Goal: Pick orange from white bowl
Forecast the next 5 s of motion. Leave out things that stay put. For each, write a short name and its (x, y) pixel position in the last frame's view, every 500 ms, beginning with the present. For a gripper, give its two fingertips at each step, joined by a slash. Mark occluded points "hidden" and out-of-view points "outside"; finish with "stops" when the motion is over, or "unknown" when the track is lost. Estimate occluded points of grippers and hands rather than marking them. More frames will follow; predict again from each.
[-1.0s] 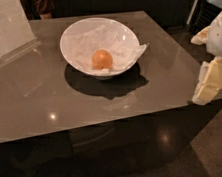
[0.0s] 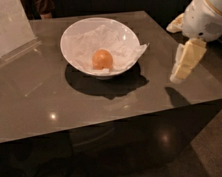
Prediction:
robot gripper with yellow fingers: (174, 80)/(168, 29) (152, 63)/(143, 18) (135, 54)/(124, 13) (133, 53)/(124, 12) (129, 52)/(123, 13) (123, 54)/(118, 20) (119, 57)/(116, 26) (115, 57)/(112, 32) (109, 59)/(107, 39) (106, 62)/(103, 45) (102, 66)/(99, 51)

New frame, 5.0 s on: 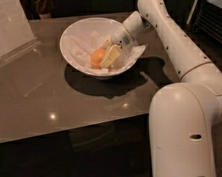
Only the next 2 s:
orange: (101, 59) (100, 58) (100, 57) (102, 55) (104, 53)
robot gripper with yellow fingers: (102, 66)/(99, 51) (102, 65)/(99, 51) (101, 64)/(99, 51) (103, 63)/(101, 49) (105, 60)/(104, 45)

